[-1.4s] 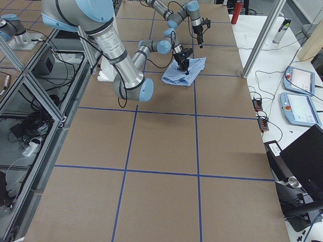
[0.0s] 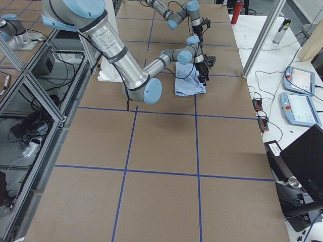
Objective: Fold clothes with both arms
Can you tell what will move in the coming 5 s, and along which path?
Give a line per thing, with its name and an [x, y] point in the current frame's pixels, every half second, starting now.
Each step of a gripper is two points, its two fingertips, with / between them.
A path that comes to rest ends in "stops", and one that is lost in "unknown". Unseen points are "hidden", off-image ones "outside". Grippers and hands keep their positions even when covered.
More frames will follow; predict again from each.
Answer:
robot's left gripper: [202, 43]/[201, 48] [202, 43]/[201, 48] [202, 43]/[201, 48] [202, 43]/[201, 48] [202, 43]/[201, 48] [201, 43]/[201, 48] [201, 42]/[200, 47] [199, 39]/[197, 43] [202, 22]/[199, 28] [201, 0]/[197, 6] outside
robot's right gripper: [207, 82]/[205, 86] [200, 72]/[198, 80] [187, 75]/[187, 82] [189, 79]/[189, 85] [198, 80]/[199, 86] [203, 80]/[204, 86] [212, 82]/[212, 89] [218, 82]/[219, 90] [220, 97]/[225, 108] [209, 133]/[216, 148] [181, 154]/[184, 171]

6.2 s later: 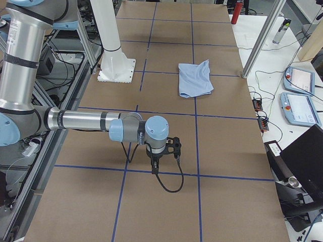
robot's right gripper: [154, 153]/[155, 170] [156, 151]/[155, 168] [157, 150]/[156, 167] [158, 148]/[157, 166] stops

